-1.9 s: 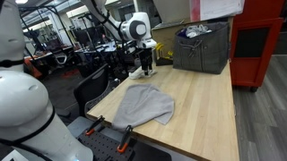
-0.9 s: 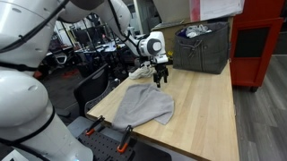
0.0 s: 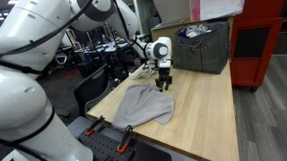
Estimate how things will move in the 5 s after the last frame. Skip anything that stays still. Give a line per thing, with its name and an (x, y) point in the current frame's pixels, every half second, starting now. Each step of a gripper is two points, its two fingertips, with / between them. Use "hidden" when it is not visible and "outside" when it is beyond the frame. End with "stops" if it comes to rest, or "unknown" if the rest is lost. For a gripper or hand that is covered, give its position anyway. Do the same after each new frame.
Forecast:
gray towel: (143, 105) (144, 105) (150, 102) (158, 96) (161, 95) stops
gripper: (161, 92)/(166, 90) (165, 90)/(165, 90) (171, 84)/(172, 83) (176, 71)/(176, 71) (171, 74)/(175, 71) (167, 84)/(175, 79) (162, 92)/(167, 89) (153, 99)/(165, 95) (151, 98)/(162, 92) (150, 97)/(157, 89) (146, 90)/(148, 83)

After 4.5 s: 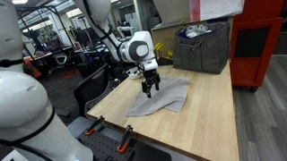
gray towel: (161, 95) (161, 95) (161, 95) (161, 95) (161, 95) (160, 95) (157, 96) (150, 97) stops
gripper: (150, 97)/(157, 90) (146, 90)/(148, 83) (147, 89)/(143, 84) (148, 97)/(141, 93) (147, 100)/(144, 99) (147, 101)/(147, 100) (143, 101)/(143, 101) (131, 99)/(131, 99) (138, 97)/(135, 94) (155, 99)/(153, 92) (159, 109)/(161, 105)

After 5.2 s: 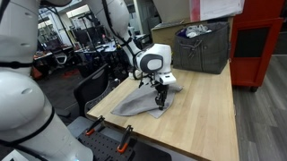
gray towel: (149, 98) (150, 98) (153, 100) (157, 102) (157, 102) (157, 102) (157, 102) (157, 102) (157, 102) (156, 103) (154, 103)
gripper: (161, 110)/(163, 107) (163, 109)/(163, 108) (170, 113)/(170, 113) (170, 118)/(175, 116) (165, 111)/(177, 108) (159, 97)/(170, 91) (148, 99)/(153, 94) (143, 101)/(143, 99) (140, 107)/(140, 107) (135, 107)/(135, 107) (134, 105)/(134, 105)

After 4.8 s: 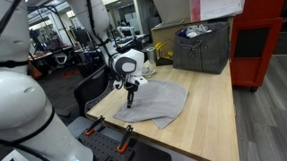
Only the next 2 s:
gripper: (129, 108)/(129, 108) (144, 96)/(144, 96) (155, 83)/(155, 83) (153, 75)/(153, 75) (149, 71)/(149, 71)

